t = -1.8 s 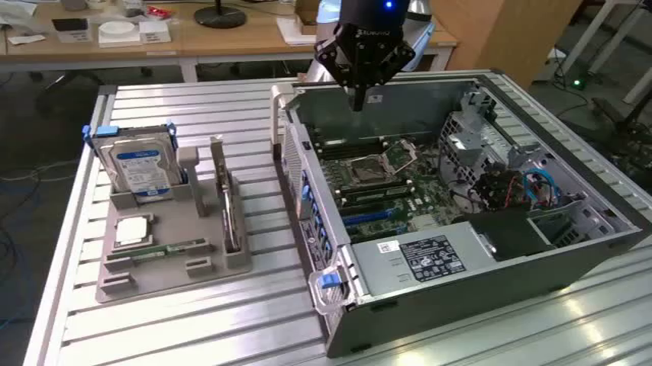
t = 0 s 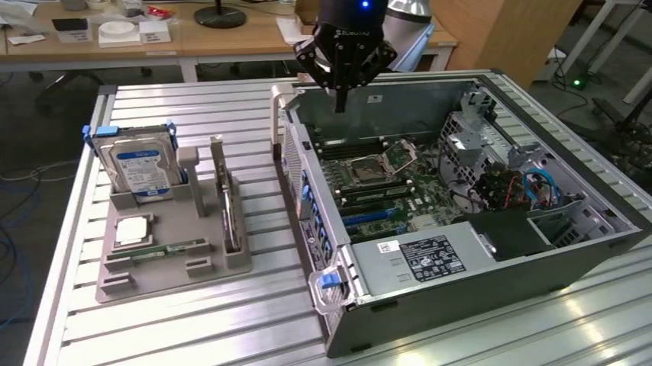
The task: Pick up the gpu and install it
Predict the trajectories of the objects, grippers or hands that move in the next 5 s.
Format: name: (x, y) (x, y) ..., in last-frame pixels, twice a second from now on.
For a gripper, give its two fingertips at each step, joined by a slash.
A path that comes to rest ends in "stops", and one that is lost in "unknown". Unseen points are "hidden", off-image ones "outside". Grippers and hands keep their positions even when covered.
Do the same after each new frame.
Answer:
gripper: (337, 109)/(337, 109) (330, 109)/(330, 109) (324, 110)/(324, 110) (318, 111)/(317, 111) (311, 111)/(311, 111) (304, 112)/(304, 112) (297, 113)/(297, 113) (291, 113)/(290, 113) (284, 114)/(284, 114) (278, 115)/(277, 115) (270, 116)/(270, 116)

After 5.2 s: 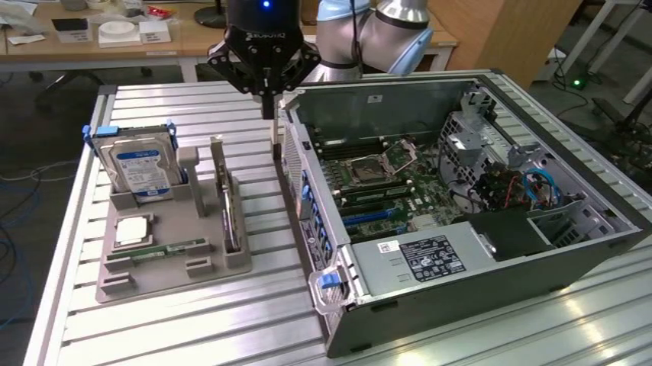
gripper: (268, 116)/(267, 116) (260, 117)/(260, 117) (253, 117)/(253, 117) (246, 118)/(246, 118) (239, 119)/(239, 119) (231, 120)/(231, 120) (221, 121)/(221, 121) (212, 122)/(211, 122) stops

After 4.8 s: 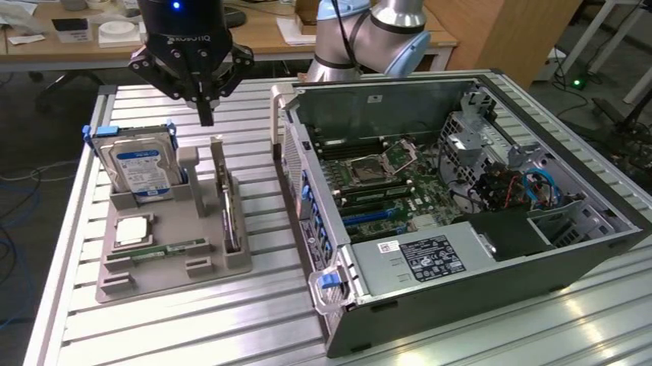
gripper: (207, 122)/(207, 122) (208, 122)/(207, 123) (215, 122)/(200, 123) (224, 120)/(190, 122) (227, 119)/(186, 122) (227, 120)/(186, 123) (227, 123)/(186, 127) (228, 128)/(187, 132) (229, 132)/(189, 136) (230, 137)/(190, 141) (231, 142)/(192, 146)

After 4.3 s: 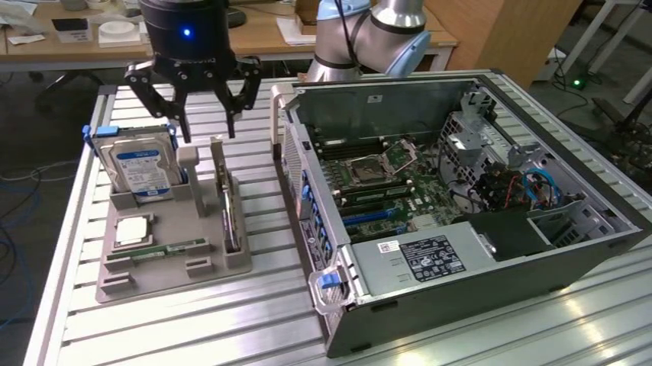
gripper: (229, 135)/(190, 139) (230, 140)/(191, 144) (231, 145)/(193, 149) (232, 150)/(194, 154) (232, 155)/(195, 159) (233, 160)/(196, 164) (234, 164)/(197, 169) (238, 166)/(202, 171) (239, 170)/(203, 175) (240, 176)/(204, 180) (240, 180)/(205, 184)

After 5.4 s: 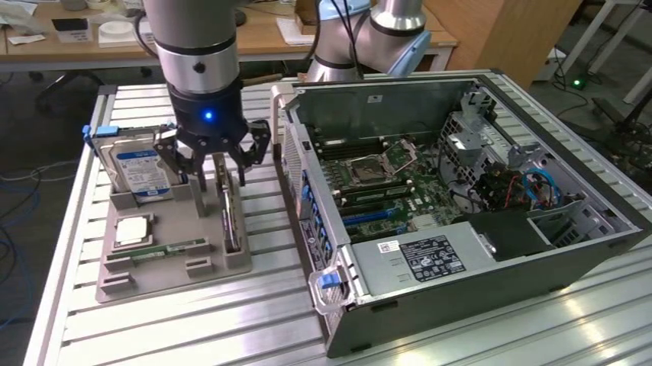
gripper: (241, 183)/(206, 187) (241, 187)/(206, 191) (242, 191)/(207, 195) (242, 194)/(208, 199) (242, 198)/(209, 202) (243, 201)/(210, 206) (243, 205)/(211, 210) (243, 208)/(211, 213) (244, 211)/(212, 215) stops

